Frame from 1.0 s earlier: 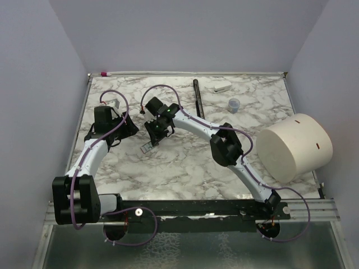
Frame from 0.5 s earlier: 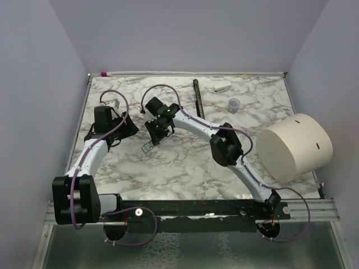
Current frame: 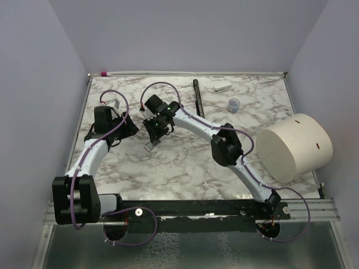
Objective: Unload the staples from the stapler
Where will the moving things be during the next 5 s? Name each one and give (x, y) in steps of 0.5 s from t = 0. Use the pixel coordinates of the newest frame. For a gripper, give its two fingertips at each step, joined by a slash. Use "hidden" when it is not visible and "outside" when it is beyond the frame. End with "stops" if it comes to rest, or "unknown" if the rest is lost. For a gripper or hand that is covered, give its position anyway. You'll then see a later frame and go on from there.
small tray of staples: (152, 145) (151, 145) (153, 145) (153, 145) (153, 145) (153, 144) (155, 143) (160, 143) stops
robot's left gripper: (128, 132)/(138, 129) (129, 133)/(140, 129) (138, 148)/(147, 143) (141, 151)/(147, 146) (146, 149)/(149, 147) (148, 148)/(151, 146) (148, 146)/(151, 144) (156, 141)/(159, 139) (149, 134)/(159, 131) (116, 113)/(134, 110) (117, 118)/(133, 117)
robot's right gripper: (152, 143)/(156, 140) (158, 143)/(163, 139) (166, 137)/(171, 133) (161, 139)/(163, 138) (159, 139)/(160, 138) (159, 141)/(159, 140) (159, 140)/(160, 140) (168, 144)/(170, 143) (180, 145)/(185, 141) (185, 145)/(190, 138) (191, 145)/(197, 137)

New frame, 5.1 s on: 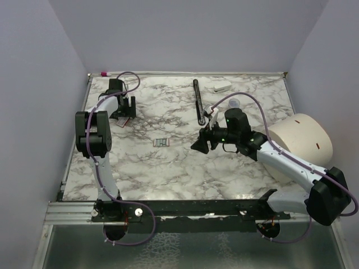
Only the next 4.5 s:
white and red staple box sleeve: (123, 121) (126, 123) hidden (128, 123) (129, 124) (130, 128) (131, 131) stops
robot's left gripper: (118, 119)/(133, 118) (123, 128)/(136, 127) (126, 131)/(142, 127) (122, 110)/(138, 106) (126, 115)/(140, 112) (125, 125)/(139, 122) (126, 132)/(140, 128) (124, 132)/(139, 128) (121, 129)/(136, 125) (125, 130)/(138, 126)
robot's right gripper: (191, 146)/(197, 138) (191, 150)/(197, 141) (184, 148)/(191, 140) (184, 148)/(191, 139) (183, 148)/(188, 138) (173, 152)/(173, 139) (168, 149)/(166, 135) (162, 147)/(161, 135) (162, 147)/(162, 138) (162, 146)/(162, 139)

